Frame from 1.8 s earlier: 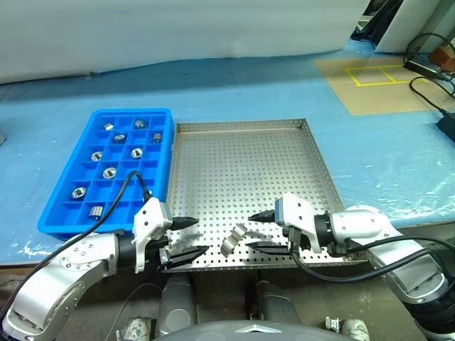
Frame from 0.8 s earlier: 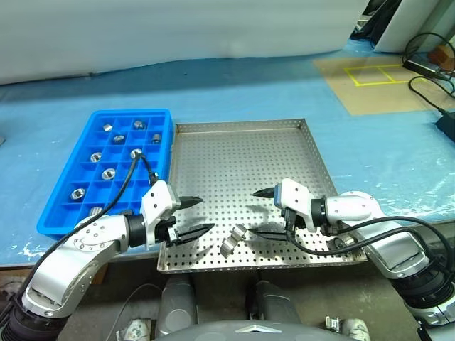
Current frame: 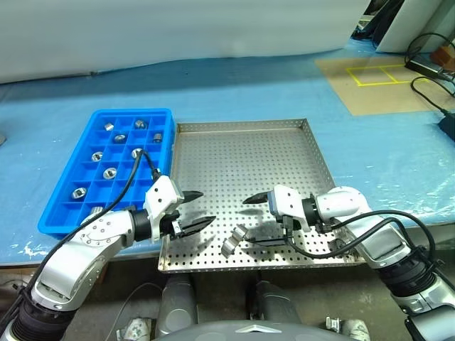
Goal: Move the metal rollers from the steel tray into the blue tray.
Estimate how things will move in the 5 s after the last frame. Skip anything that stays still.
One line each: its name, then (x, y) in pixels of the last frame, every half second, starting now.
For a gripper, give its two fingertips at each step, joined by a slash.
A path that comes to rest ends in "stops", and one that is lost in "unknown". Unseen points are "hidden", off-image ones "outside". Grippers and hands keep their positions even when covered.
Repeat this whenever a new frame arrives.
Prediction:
metal roller: (228, 247) (228, 247) (228, 247) (228, 247) (227, 247) (225, 250) (224, 255) (223, 255) (220, 252) (215, 246) (224, 237)
metal roller: (239, 232) (239, 232) (239, 232) (238, 232) (237, 232) (237, 238) (239, 246) (240, 250) (237, 248) (232, 242) (240, 233)
perforated steel tray: (252, 192) (252, 192) (252, 192) (252, 192) (250, 192) (251, 192) (252, 192) (252, 192) (249, 190) (245, 186) (253, 180)
left gripper: (204, 194)/(216, 217) (204, 193)/(216, 216) (204, 193)/(216, 216) (205, 188)/(218, 210) (208, 181)/(220, 202) (208, 182)/(220, 204) (206, 187)/(219, 209) (206, 191)/(220, 212) (208, 195)/(222, 216) (207, 196)/(221, 217) (209, 193)/(223, 214)
right gripper: (242, 202)/(244, 239) (242, 211)/(247, 250) (242, 197)/(243, 225) (234, 164)/(226, 177) (233, 137)/(219, 143) (229, 170)/(225, 183) (228, 203)/(231, 224) (238, 205)/(244, 235) (235, 226)/(249, 267) (220, 224)/(227, 260) (230, 217)/(235, 251)

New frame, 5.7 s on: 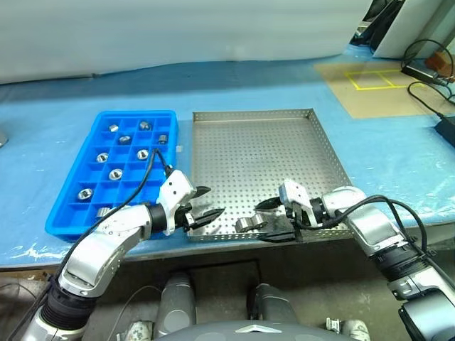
metal roller: (244, 224) (237, 223) (234, 222) (234, 222) (235, 220) (235, 214) (236, 193) (237, 168) (236, 169) stops
metal roller: (259, 221) (251, 219) (248, 218) (248, 217) (248, 212) (249, 208) (250, 191) (252, 170) (251, 171) stops
perforated steel tray: (267, 172) (260, 169) (257, 169) stops
left gripper: (211, 189)/(225, 209) (211, 189)/(223, 209) (212, 187)/(224, 207) (213, 187)/(226, 206) (213, 186)/(226, 205) (213, 181)/(227, 201) (216, 173)/(227, 192) (219, 164)/(227, 182) (224, 165)/(232, 181) (228, 159)/(238, 174) (232, 164)/(240, 172)
right gripper: (255, 207)/(257, 238) (252, 186)/(251, 214) (249, 190)/(249, 222) (247, 197)/(247, 225) (249, 204)/(248, 220) (249, 200)/(247, 214) (252, 185)/(247, 196) (255, 167)/(248, 175) (253, 168)/(247, 176) stops

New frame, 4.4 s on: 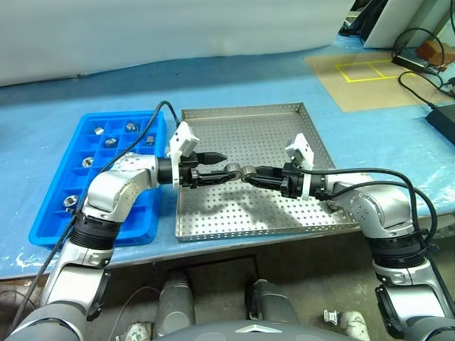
metal roller: (232, 171) (233, 170) (234, 165) (237, 158) (248, 163) (247, 157) (241, 152) (238, 153) stops
metal roller: (248, 173) (247, 172) (249, 168) (250, 159) (260, 161) (259, 158) (253, 155) (250, 157) stops
left gripper: (227, 158)/(237, 174) (232, 165)/(240, 173) (233, 160)/(241, 168) (234, 156)/(242, 162) (227, 145)/(235, 150) (226, 142)/(234, 147) (231, 146)/(242, 160) (232, 147)/(247, 169) (229, 142)/(245, 160) (231, 140)/(244, 158) (233, 142)/(244, 156)
right gripper: (250, 170)/(244, 178) (250, 168)/(243, 176) (252, 164)/(244, 172) (253, 154)/(247, 164) (262, 155)/(257, 166) (261, 153)/(255, 163) (255, 151)/(248, 161) (253, 153)/(245, 163) stops

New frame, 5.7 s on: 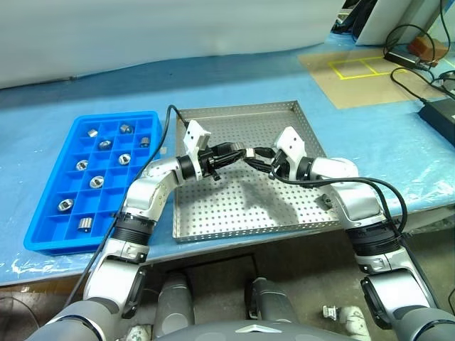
metal roller: (238, 150) (233, 144) (218, 133) (196, 130) (148, 139) (119, 152) (123, 167) (126, 182) (130, 187) (131, 188) (139, 184)
metal roller: (250, 153) (246, 150) (250, 166) (251, 150) (234, 149) (213, 146) (200, 146) (188, 146) (180, 150) (169, 155) (153, 152)
metal roller: (332, 200) (332, 200) hidden (331, 200) hidden hidden hidden (349, 210) (349, 210) (348, 210) (356, 215)
perforated steel tray: (252, 168) (252, 168) (252, 168) (251, 167) (251, 166) (256, 167) (263, 168) (270, 169) (270, 169) (269, 169) (277, 170)
left gripper: (236, 145)/(244, 152) (231, 140)/(240, 147) (219, 129)/(228, 132) (197, 126)/(207, 130) (146, 135)/(157, 139) (116, 149)/(128, 153) (119, 165)/(131, 168) (122, 180)/(134, 183) (106, 168)/(127, 173) (91, 157)/(115, 164) (91, 170)/(117, 176)
right gripper: (253, 149)/(244, 159) (250, 144)/(243, 156) (252, 158)/(249, 170) (255, 146)/(247, 154) (239, 146)/(230, 153) (218, 142)/(209, 149) (206, 142)/(197, 150) (194, 141)/(185, 150) (186, 145)/(177, 155) (175, 150)/(166, 161) (158, 148)/(149, 158)

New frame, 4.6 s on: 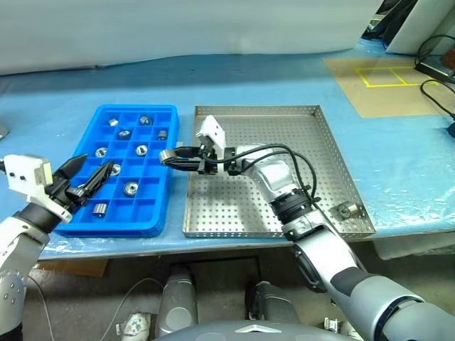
metal roller: (131, 188) (140, 184) (140, 183) (141, 182) hidden (114, 200) (111, 203) (113, 202) (116, 205) stops
metal roller: (167, 156) (155, 151) (168, 149) (164, 167) (157, 171) (138, 180) (135, 182) (137, 182) (139, 185) stops
metal roller: (348, 210) (357, 216) (358, 217) (358, 217) hidden (328, 196) (324, 195) (326, 196) (329, 197) stops
perforated steel tray: (269, 169) (278, 170) (279, 170) (278, 170) (269, 169) (248, 167) (244, 168) (246, 168) (248, 170) stops
left gripper: (87, 154)/(113, 162) (95, 172)/(121, 178) (117, 180)/(140, 188) (129, 176)/(151, 185) (173, 167)/(190, 177) (211, 170)/(224, 184) (215, 175)/(228, 189) stops
right gripper: (173, 151)/(164, 162) (161, 148)/(152, 157) (174, 146)/(166, 153) (185, 141)/(173, 159) (253, 152)/(243, 170) (315, 172)/(302, 192) (330, 173)/(315, 198) (329, 175)/(315, 198) (330, 171)/(320, 199) (331, 166)/(325, 199) (326, 165)/(332, 197)

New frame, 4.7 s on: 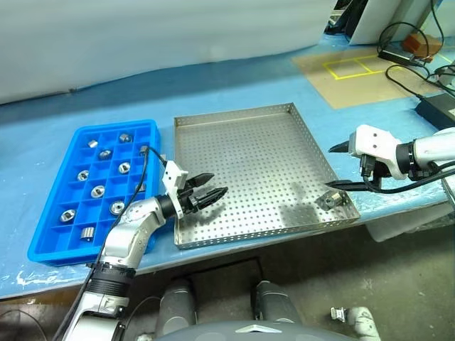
metal roller: (117, 208) (114, 209) (114, 209) (114, 207) (113, 207) hidden hidden (156, 180) hidden hidden (160, 176)
metal roller: (140, 188) (138, 188) (138, 188) (137, 187) (137, 186) hidden (146, 178) hidden hidden hidden (184, 163)
metal roller: (332, 199) (331, 198) (331, 198) (330, 197) (327, 197) (294, 179) (218, 153) (161, 172) (171, 191) (170, 196) (169, 201)
perforated steel tray: (250, 172) (248, 170) (248, 170) (248, 170) (247, 170) (248, 169) (260, 168) (301, 176) (321, 185) (311, 181) (300, 178)
left gripper: (215, 175)/(228, 188) (216, 175)/(230, 189) (218, 178)/(233, 191) (223, 180)/(240, 192) (231, 173)/(250, 185) (205, 159)/(224, 171) (147, 168)/(165, 180) (90, 210)/(118, 214) (90, 197)/(119, 204) (113, 177)/(138, 185) (136, 156)/(158, 166)
right gripper: (328, 151)/(324, 183) (324, 174)/(337, 207) (318, 180)/(336, 213) (318, 185)/(333, 210) (318, 188)/(330, 208) (288, 171)/(293, 189) (213, 146)/(214, 163) (156, 162)/(158, 183) (166, 181)/(171, 202) (192, 147)/(191, 168) (218, 112)/(211, 135)

